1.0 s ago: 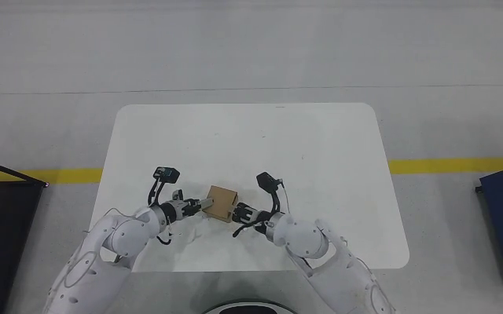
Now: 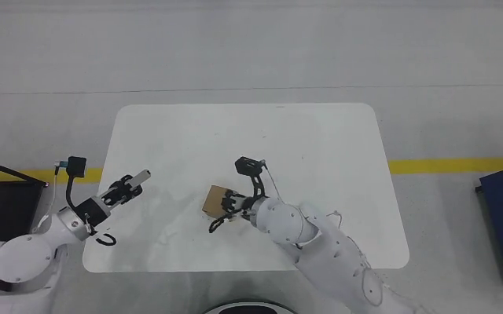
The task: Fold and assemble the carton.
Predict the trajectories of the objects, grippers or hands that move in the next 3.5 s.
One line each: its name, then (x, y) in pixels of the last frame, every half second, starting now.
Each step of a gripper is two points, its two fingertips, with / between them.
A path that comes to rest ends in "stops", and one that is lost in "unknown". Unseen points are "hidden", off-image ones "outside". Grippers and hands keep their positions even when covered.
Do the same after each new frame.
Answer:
brown cardboard carton: (220, 203) (217, 202) (215, 202) (213, 202) (213, 202) (211, 200) (210, 197) (225, 196)
left gripper: (149, 173)/(141, 188) (149, 173)/(141, 188) (149, 173)/(141, 188) (144, 170)/(135, 181) (167, 201)/(163, 206) (184, 201)/(184, 210) (185, 197)/(185, 207) (206, 181)/(207, 191)
right gripper: (225, 195)/(222, 204) (216, 195)/(214, 202) (217, 195)/(213, 203) (217, 195)/(214, 203) (239, 199)/(237, 205) (231, 190)/(229, 195) (228, 188)/(226, 195) (255, 199)/(251, 208)

